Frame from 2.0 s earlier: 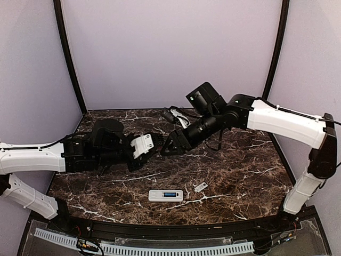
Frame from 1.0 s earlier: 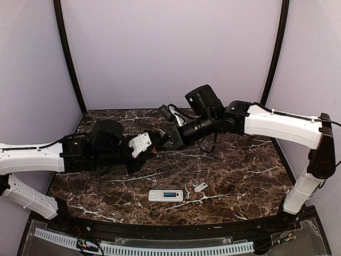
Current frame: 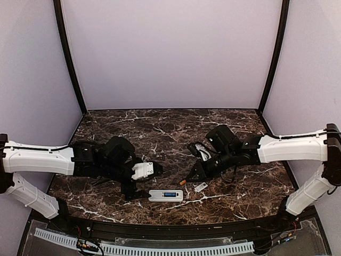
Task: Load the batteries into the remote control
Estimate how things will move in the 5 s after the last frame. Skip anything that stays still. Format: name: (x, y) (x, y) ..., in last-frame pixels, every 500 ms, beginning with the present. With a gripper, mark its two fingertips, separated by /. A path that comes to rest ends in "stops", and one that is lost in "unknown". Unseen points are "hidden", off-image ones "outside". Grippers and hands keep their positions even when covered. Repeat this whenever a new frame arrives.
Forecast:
white remote control: (166, 196) (166, 196) (166, 196) (169, 196) (173, 197) (175, 198) stops
orange battery: (184, 182) (181, 183) (179, 185) (181, 187) (185, 190) (185, 194) (181, 193) stops
robot's left gripper: (148, 174)/(150, 196) (153, 182)/(152, 204) (154, 186)/(154, 201) (155, 193)/(156, 204) (160, 194)/(162, 205) (163, 195)/(167, 207) (160, 195)/(166, 209) (160, 195)/(166, 209) (160, 195)/(166, 208) (162, 195)/(167, 206) (164, 196)/(168, 206)
robot's right gripper: (187, 180)/(188, 180) (185, 182)/(185, 182) (182, 184)/(183, 184) (184, 186)/(184, 186) (188, 189)/(188, 189) (189, 191)/(190, 191) (184, 190)/(184, 190) (184, 192)/(185, 192) stops

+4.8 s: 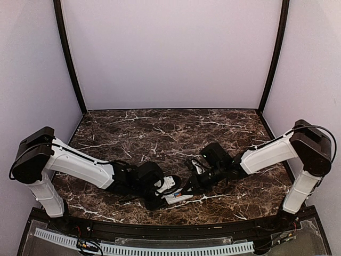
robot's right gripper: (182, 193)/(183, 193) (183, 192)/(185, 192) (185, 190)/(191, 190) (190, 189)/(191, 189) (190, 190)/(192, 189) (190, 190)/(190, 190) (189, 192)/(189, 192) (189, 191)/(191, 190) (186, 188)/(186, 188) (186, 192)/(186, 192) (185, 183)/(185, 183)

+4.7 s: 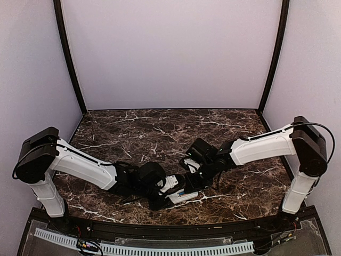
robot's left gripper: (167, 196)/(172, 206) (167, 196)/(172, 205) (167, 195)/(172, 205) (167, 195)/(171, 205) (166, 194)/(172, 207) (160, 192)/(166, 207) (153, 171)/(163, 186) (145, 162)/(157, 177) (143, 159)/(155, 175) stops
robot's right gripper: (186, 192)/(186, 192) (187, 174)/(187, 174) (179, 191)/(179, 191) (181, 193)/(181, 193) (183, 194)/(183, 194) (181, 194)/(181, 194) (176, 181)/(178, 181) (193, 167)/(194, 148) (206, 199)/(198, 183) (201, 195)/(195, 183) (200, 192)/(197, 186)

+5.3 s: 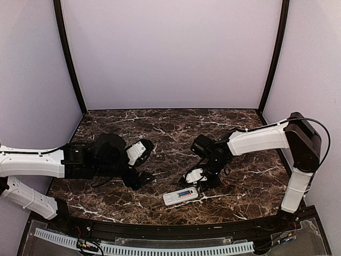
white battery cover: (198, 187) (199, 179) (191, 150) (184, 134) (181, 132) (179, 130) (175, 134) (172, 145) (171, 157) (169, 157) (174, 162)
robot's left gripper: (142, 162)/(154, 178) (142, 162)/(154, 178) (146, 153)/(158, 166) (172, 141)/(186, 154) (178, 131)/(188, 138) (182, 132)/(184, 134) (179, 137)/(179, 137) (170, 158)/(171, 158) (169, 165)/(169, 166) (169, 164)/(170, 165) (169, 161)/(171, 170)
robot's right gripper: (201, 191)/(199, 187) (200, 186)/(199, 182) (186, 141)/(188, 137) (180, 124)/(183, 122) (179, 120)/(183, 119) (178, 121)/(182, 120) (177, 130)/(193, 119) (186, 145)/(187, 131) (174, 162)/(173, 153) (171, 159)/(171, 157) (172, 161)/(172, 160)

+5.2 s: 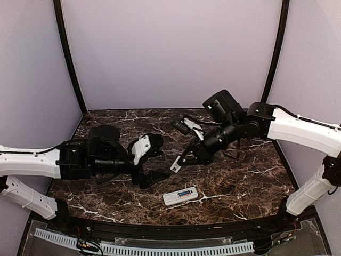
white battery cover: (177, 164) (187, 178) (187, 186) (185, 190) stops
robot's left gripper: (163, 154)/(170, 176) (158, 181)/(162, 200) (161, 190)/(165, 210) (163, 195)/(167, 212) (165, 196)/(169, 210) (166, 198)/(170, 208) (167, 198)/(170, 208) (167, 198)/(170, 208) (169, 196)/(174, 207) (181, 189)/(186, 200) (184, 191)/(186, 198)
robot's right gripper: (179, 163)/(179, 162) (193, 180)/(193, 180) (184, 186)/(185, 187) (185, 188)/(186, 189) (186, 189)/(186, 190) (187, 189)/(187, 189) (187, 190)/(188, 190) stops

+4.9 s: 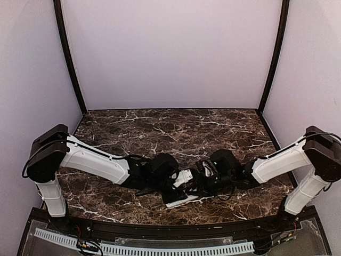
robot's right gripper: (187, 192)/(187, 192) (188, 192)/(190, 193) (194, 187)/(198, 189) (191, 189)/(193, 190) (191, 190)/(191, 190) (191, 191)/(192, 192) (192, 190)/(194, 191) (192, 190)/(193, 191) stops

